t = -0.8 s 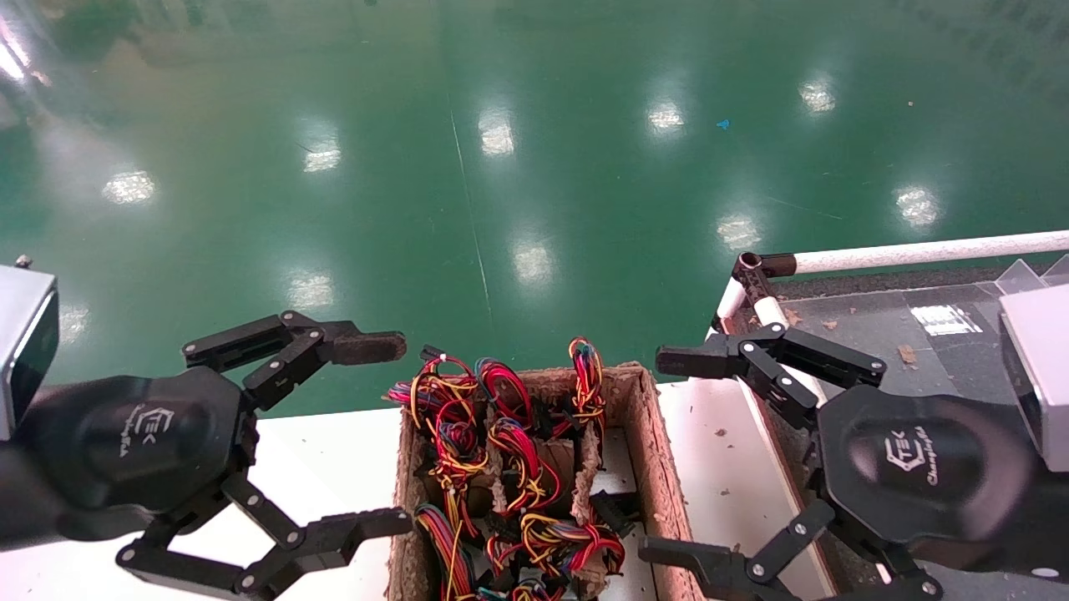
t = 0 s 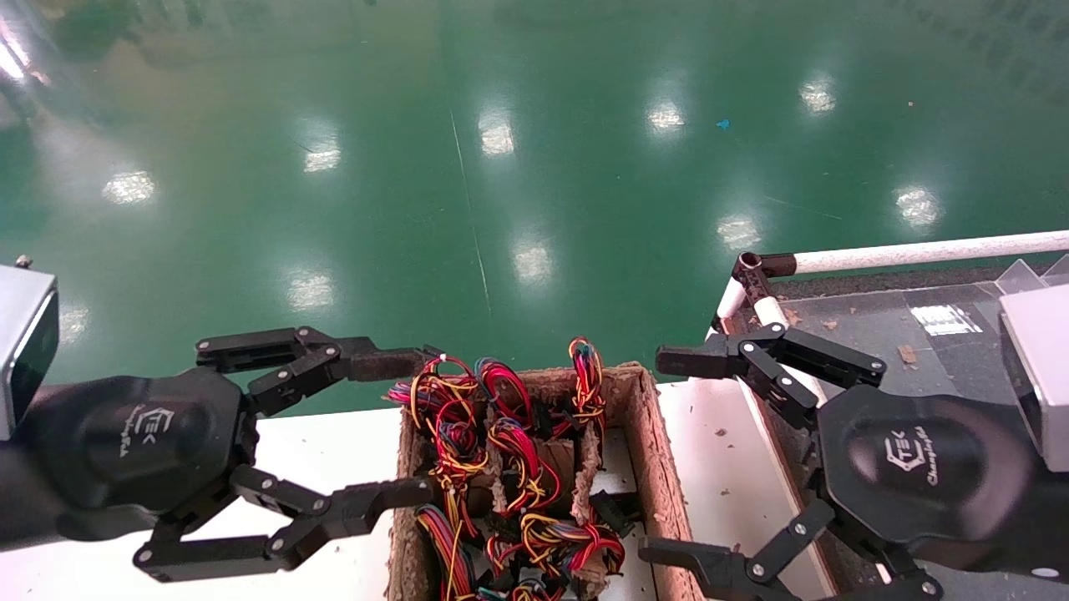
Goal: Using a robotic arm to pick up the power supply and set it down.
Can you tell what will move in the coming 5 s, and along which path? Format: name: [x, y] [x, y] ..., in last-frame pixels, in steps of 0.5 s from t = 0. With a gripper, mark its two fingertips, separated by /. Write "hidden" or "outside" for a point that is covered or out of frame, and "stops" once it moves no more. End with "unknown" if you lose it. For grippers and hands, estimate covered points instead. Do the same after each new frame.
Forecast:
gray power supply with colored cables: [601, 569] [601, 569] [601, 569] [601, 569] [601, 569] [601, 569] [601, 569] [601, 569] [599, 562] [611, 521] [660, 425]
robot's left gripper: [398, 435]/[398, 302] [416, 395]/[415, 332] [420, 370]/[420, 354] [420, 371]/[419, 353] [415, 397]/[414, 330] [397, 436]/[398, 302] [385, 453]/[388, 291] stops
robot's right gripper: [651, 552]/[656, 405] [651, 552]/[656, 405] [651, 552]/[656, 405] [646, 564]/[651, 421] outside/[637, 501] outside/[616, 523] [592, 597]/[601, 524] [588, 571]/[594, 535] [583, 547]/[585, 534] [606, 485]/[608, 475] [660, 339]/[663, 327]

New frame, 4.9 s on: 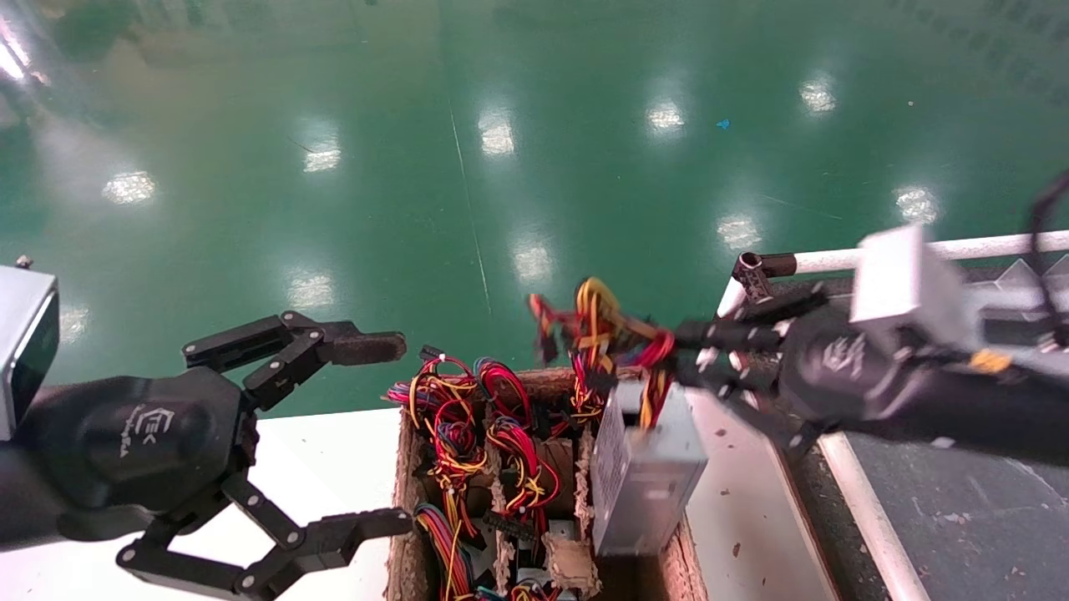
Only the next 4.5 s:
gray power supply with colored cables: [636, 442] [756, 354] [876, 266] [894, 327] [861, 308] [830, 272] [815, 270] [805, 290] stops
robot's right gripper: [647, 373]/[650, 362] [755, 223]/[760, 210] [900, 212]/[907, 203] [923, 265]/[931, 257] [872, 251]/[879, 244] [839, 220]/[846, 213] [815, 219]/[821, 212] [806, 234]/[820, 219] [773, 257]/[806, 220] [716, 315]/[756, 256]

